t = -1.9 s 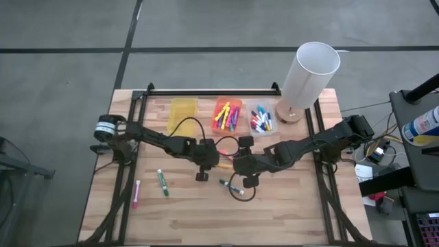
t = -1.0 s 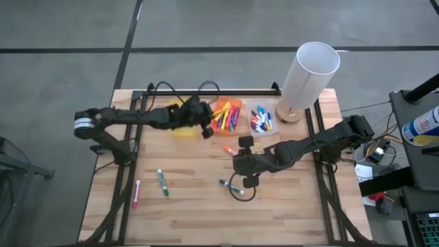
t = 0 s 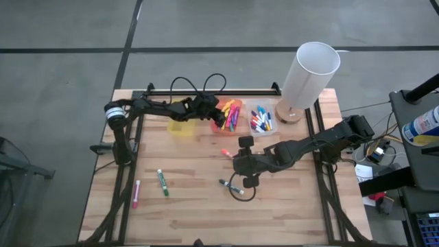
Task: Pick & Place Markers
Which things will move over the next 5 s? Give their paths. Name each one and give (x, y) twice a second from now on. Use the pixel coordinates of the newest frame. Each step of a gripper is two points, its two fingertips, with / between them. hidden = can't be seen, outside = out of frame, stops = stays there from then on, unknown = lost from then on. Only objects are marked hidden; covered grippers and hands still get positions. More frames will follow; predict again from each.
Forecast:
yellow highlighter: (226, 108) (226, 110) (224, 119) stops
robot's left gripper: (222, 111)/(224, 112) (222, 111)/(224, 112) (221, 109)/(225, 112) (203, 118)/(205, 122) (199, 124)/(199, 129) (199, 134)/(198, 139) (198, 137)/(196, 143) (187, 134)/(185, 141) (178, 135)/(177, 142) (181, 133)/(180, 141) (177, 117)/(178, 124)
robot's right gripper: (234, 164)/(233, 158) (234, 164)/(233, 158) (234, 164)/(234, 158) (234, 164)/(233, 158) (234, 164)/(233, 158) (234, 164)/(233, 158) (230, 165)/(229, 158) (226, 158)/(227, 152) (233, 139)/(234, 132) (245, 114)/(248, 108) (249, 102)/(252, 97)

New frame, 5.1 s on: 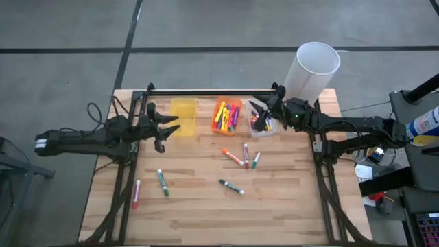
orange marker: (233, 156) (233, 156) (233, 156) (233, 156) hidden hidden hidden hidden (210, 153) (202, 143) (199, 139)
robot's left gripper: (178, 118)/(179, 125) (189, 123)/(189, 129) (193, 143)/(192, 149) (180, 140)/(177, 147) (179, 144)/(176, 151) (179, 144)/(175, 151) (181, 145)/(178, 152) (182, 145)/(179, 152) (181, 141)/(179, 149) (185, 137)/(184, 145) (192, 135)/(191, 143)
robot's right gripper: (249, 102)/(252, 97) (248, 102)/(251, 99) (239, 148)/(239, 144) (237, 159)/(238, 155) (231, 161)/(232, 157) (237, 161)/(238, 158) (236, 162)/(236, 160) (225, 164)/(226, 162) (217, 158)/(217, 156) (206, 150)/(207, 147) (202, 144)/(202, 141)

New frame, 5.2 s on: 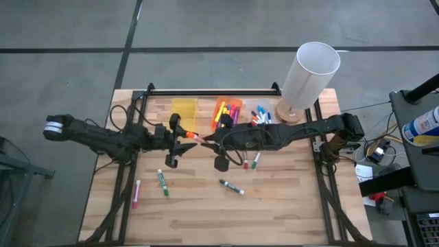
orange marker: (198, 138) (198, 137) (195, 132) (179, 113) (175, 108) (177, 108) (182, 115) (185, 118) (187, 120) stops
robot's left gripper: (197, 135)/(196, 143) (199, 135)/(199, 141) (198, 132)/(198, 135) (181, 106)/(183, 108) (180, 103)/(182, 104) (182, 104)/(184, 105) (185, 113)/(187, 113) (186, 114)/(188, 115) (186, 109)/(190, 111) (194, 113)/(198, 116) (200, 133)/(200, 139)
robot's right gripper: (202, 143)/(202, 140) (202, 141)/(202, 139) (204, 145)/(206, 134) (208, 147)/(211, 134) (209, 149)/(212, 137) (210, 149)/(213, 138) (211, 151)/(214, 140) (211, 151)/(214, 140) (213, 152)/(216, 141) (220, 161)/(223, 151) (227, 177)/(228, 167)

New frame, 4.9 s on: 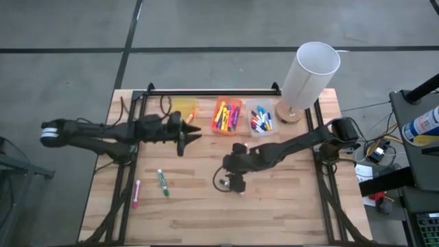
dark green marker: (232, 187) (232, 187) (232, 187) (230, 185) (228, 184) (221, 177) (210, 165) (205, 156) (203, 152) (202, 148) (194, 136)
robot's left gripper: (200, 129)/(201, 134) (194, 146)/(192, 153) (194, 147)/(192, 154) (194, 147)/(192, 153) (194, 148)/(193, 154) (195, 148)/(193, 154) (196, 149)/(194, 155) (196, 149)/(194, 155) (195, 148)/(194, 154) (197, 145)/(196, 147) (196, 138)/(196, 141)
robot's right gripper: (226, 175)/(227, 165) (230, 185)/(231, 175) (236, 189)/(238, 180) (234, 193)/(236, 183) (233, 189)/(234, 185) (226, 181)/(226, 179) (213, 167)/(214, 164) (207, 158)/(207, 155) (204, 154)/(205, 152) (204, 153)/(205, 149) (213, 155)/(216, 145)

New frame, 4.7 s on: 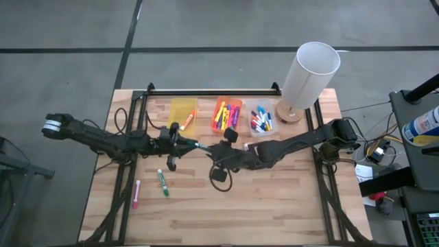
dark green marker: (202, 147) (189, 128) (180, 113) hidden (182, 114) (182, 119) (176, 121) stops
robot's left gripper: (197, 143)/(196, 145) (193, 126)/(194, 128) (179, 109)/(181, 110) (181, 106)/(183, 107) (186, 115)/(188, 116) (186, 115)/(188, 116) (184, 113)/(188, 116) (197, 111)/(200, 115) (199, 141)/(197, 148) (194, 146)/(190, 154) (194, 147)/(191, 154)
robot's right gripper: (206, 153)/(208, 148) (216, 156)/(220, 145) (218, 157)/(223, 146) (217, 159)/(222, 148) (219, 159)/(223, 149) (219, 159)/(224, 149) (219, 159)/(224, 149) (229, 154)/(236, 146) (238, 156)/(245, 149) (244, 158)/(251, 152) (244, 161)/(250, 156)

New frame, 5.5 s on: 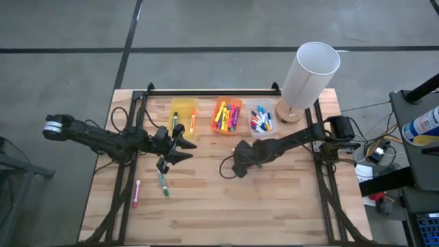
maroon marker: (243, 156) (222, 160) (208, 163) (203, 158) (199, 150) (199, 149) (199, 148) (200, 148) (194, 138) (188, 129) (182, 119)
robot's left gripper: (195, 147)/(192, 155) (195, 148)/(192, 155) (198, 144)/(195, 152) (197, 144)/(195, 152) (198, 145)/(196, 153) (198, 144)/(196, 152) (198, 143)/(198, 146) (198, 144)/(198, 147) (194, 120)/(195, 122) (183, 104)/(185, 105) (184, 113)/(186, 114)
robot's right gripper: (242, 160)/(244, 159) (224, 164)/(225, 162) (210, 166)/(211, 163) (203, 161)/(204, 158) (202, 153)/(203, 150) (202, 152)/(203, 149) (202, 150)/(203, 146) (210, 157)/(214, 146) (222, 162)/(228, 150) stops

